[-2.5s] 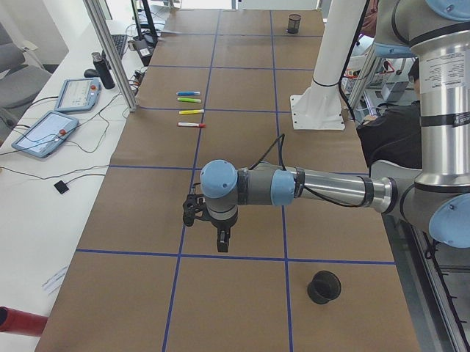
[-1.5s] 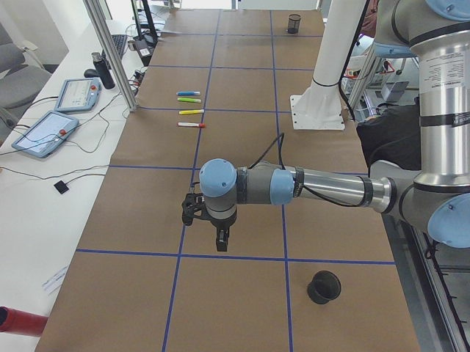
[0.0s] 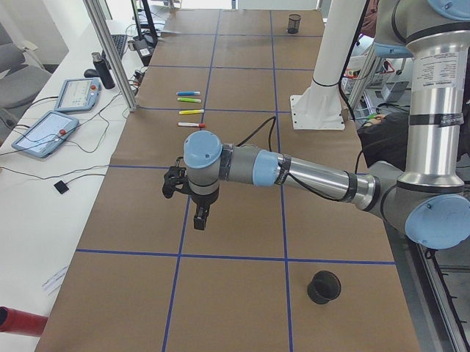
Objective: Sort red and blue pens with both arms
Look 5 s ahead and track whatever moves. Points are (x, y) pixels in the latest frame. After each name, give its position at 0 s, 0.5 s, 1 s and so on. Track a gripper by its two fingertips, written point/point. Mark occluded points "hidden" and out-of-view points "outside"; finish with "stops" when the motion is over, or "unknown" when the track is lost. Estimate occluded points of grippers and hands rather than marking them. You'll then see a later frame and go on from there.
robot's left gripper: (205, 229)/(211, 203) (187, 211)/(197, 187) (176, 183)/(186, 164) (172, 154)/(183, 138) (176, 138)/(184, 124) (182, 128)/(188, 116) (189, 130)/(194, 119) (191, 129)/(194, 122) (192, 129)/(194, 124) (193, 126)/(194, 124) (187, 125)/(188, 123)
robot's right gripper: (236, 4)/outside (227, 6)/(227, 0) (217, 15)/(218, 8) (217, 27)/(215, 21) (216, 32)/(215, 25) (217, 33)/(216, 27) (218, 34)/(216, 28) stops

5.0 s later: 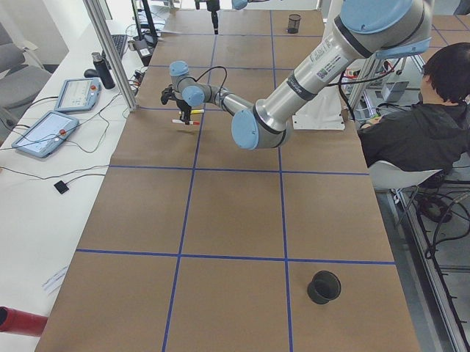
white marker with red cap: (186, 122) (173, 139) (159, 156) (152, 166) (159, 159) (167, 152) stops
robot's left gripper: (186, 126)/(187, 123) (167, 150)/(168, 147) (155, 170)/(157, 167) (158, 166)/(159, 163) (170, 155)/(171, 152) stops
robot's right gripper: (217, 37)/(216, 32) (208, 56)/(209, 49) (196, 80)/(197, 71) (197, 92)/(197, 83) (197, 94)/(197, 87) (196, 95)/(196, 88) (194, 95)/(195, 89) stops

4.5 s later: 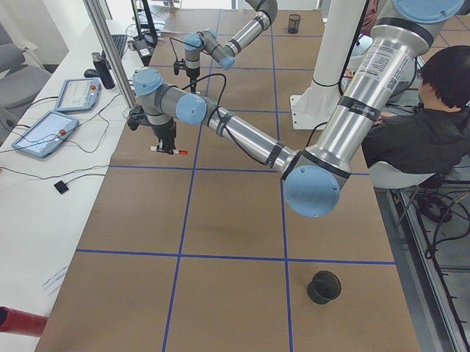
white marker with red cap: (168, 150) (169, 150) (169, 150) (169, 150) (170, 153) (172, 157) (178, 164) (195, 177) (212, 189) (218, 190) (216, 189)
blue marker: (188, 93) (188, 93) (187, 91) (184, 87) (187, 73) (192, 54) (212, 32) (241, 14) (266, 7) (289, 3) (293, 7)
robot's left gripper: (171, 153)/(172, 150) (171, 153)/(172, 150) (171, 153)/(172, 149) (171, 153)/(172, 150) (172, 155)/(173, 151) (174, 161)/(175, 158) (181, 167)/(182, 163) (197, 180)/(199, 176) (221, 200)/(222, 195) (221, 195)/(222, 191) (219, 193)/(221, 189)
robot's right gripper: (193, 96)/(194, 92) (194, 96)/(194, 92) (194, 95)/(194, 93) (191, 92)/(192, 91) (191, 80)/(191, 79) (200, 55)/(199, 53) (221, 27)/(220, 26) (252, 15)/(252, 14) (275, 5)/(275, 4) (293, 2)/(293, 2) (300, 6)/(301, 6)

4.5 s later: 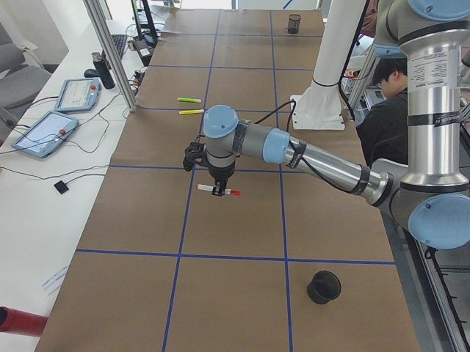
white marker with red cap: (218, 190) (216, 189) (215, 189) (214, 188) (228, 207) (248, 233) (267, 259) (291, 273) (318, 283) hidden hidden
blue marker: (289, 3) (293, 7) (297, 10) (294, 20) stops
robot's left gripper: (221, 195)/(222, 191) (219, 193)/(221, 189) (217, 193)/(219, 189) (216, 192)/(218, 188) (216, 192)/(218, 188) (228, 208)/(229, 204) (257, 248)/(256, 243) (299, 289)/(297, 284) (325, 287)/(322, 282) (335, 270)/(332, 266) (342, 272)/(338, 267)
robot's right gripper: (293, 2)/(293, 2) (300, 6)/(301, 6) (302, 9)/(303, 9) (303, 10)/(304, 9) (294, 7)/(299, 6) (279, 6)/(283, 3) (256, 2)/outside (238, 0)/outside stops

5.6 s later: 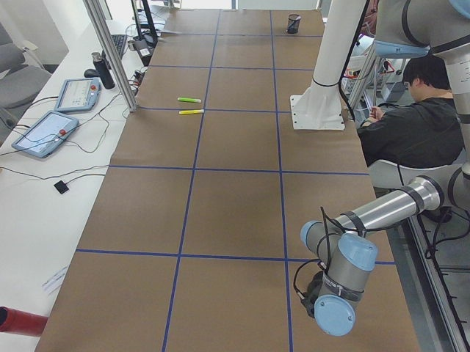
robot's left gripper: (342, 272)/(338, 268) (340, 280)/(322, 259) (299, 271)/(284, 244) (229, 264)/(229, 232) (204, 270)/(207, 239) (201, 274)/(204, 244) (201, 268)/(203, 239) stops

